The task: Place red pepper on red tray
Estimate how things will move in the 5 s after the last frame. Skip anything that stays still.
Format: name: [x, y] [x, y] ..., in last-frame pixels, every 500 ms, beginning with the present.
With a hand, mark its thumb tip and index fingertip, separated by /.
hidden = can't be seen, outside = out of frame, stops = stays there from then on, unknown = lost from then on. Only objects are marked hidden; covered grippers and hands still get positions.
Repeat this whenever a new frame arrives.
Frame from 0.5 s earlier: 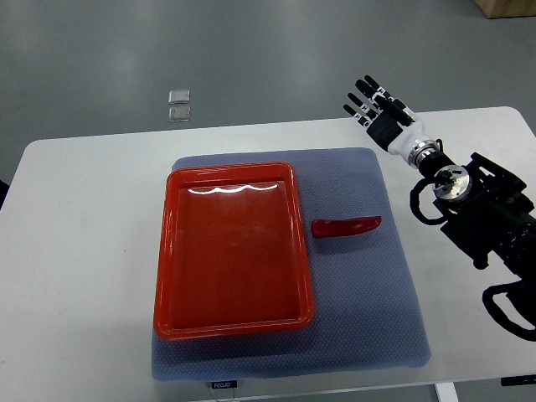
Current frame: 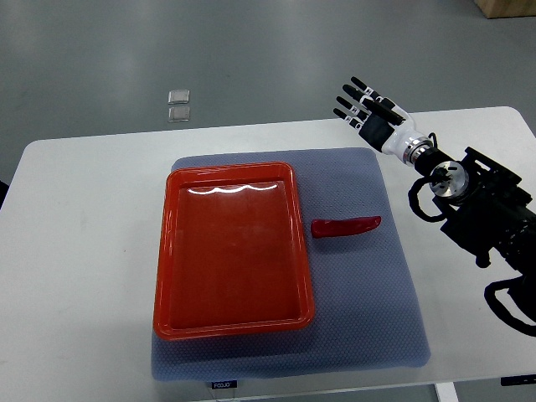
red pepper: [344, 227] [344, 227] [344, 227] [344, 227] [344, 227] [344, 227] [345, 230] [349, 218] [333, 178] [273, 195] [236, 229]
black and white robot hand: [364, 101]/[353, 79] [365, 151]/[337, 122] [367, 200]/[322, 165] [363, 230]/[322, 190] [357, 238]/[324, 194] [349, 246]/[319, 201] [343, 243]/[322, 222] [344, 222]/[330, 211] [333, 179]/[318, 173] [273, 195]/[259, 190] [232, 229]/[218, 223]

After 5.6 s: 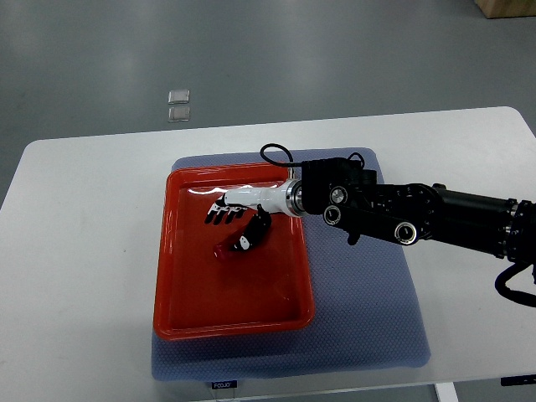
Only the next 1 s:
black and white robot hand: [233, 248]/[207, 222] [219, 215]/[193, 160] [263, 82]/[273, 53]

